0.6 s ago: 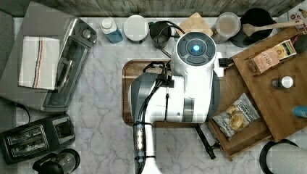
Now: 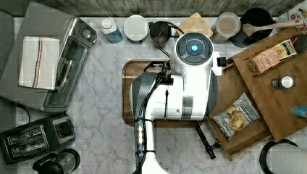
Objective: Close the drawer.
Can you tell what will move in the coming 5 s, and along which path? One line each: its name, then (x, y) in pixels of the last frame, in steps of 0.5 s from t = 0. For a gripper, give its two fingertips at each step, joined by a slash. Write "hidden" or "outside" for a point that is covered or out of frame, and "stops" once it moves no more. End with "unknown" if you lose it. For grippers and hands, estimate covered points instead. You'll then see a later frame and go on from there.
wooden drawer with black handle: (231, 110) (231, 110) (231, 110) (231, 110) (231, 110) (231, 110) (231, 110) (236, 106) (245, 101) (255, 95) (267, 87)
bag of potato chips: (236, 116) (236, 116) (236, 116) (236, 116) (236, 116) (236, 116) (236, 116) (242, 113) (250, 108) (257, 104) hidden
gripper: (184, 80)/(181, 77) (179, 86)/(175, 83) (166, 100)/(162, 99) (165, 100)/(161, 101) (170, 113)/(167, 114) (180, 121)/(176, 122) (191, 128)/(188, 129) (198, 132)/(195, 133) (206, 128)/(203, 130) (220, 114)/(217, 116) (234, 100)/(230, 102)

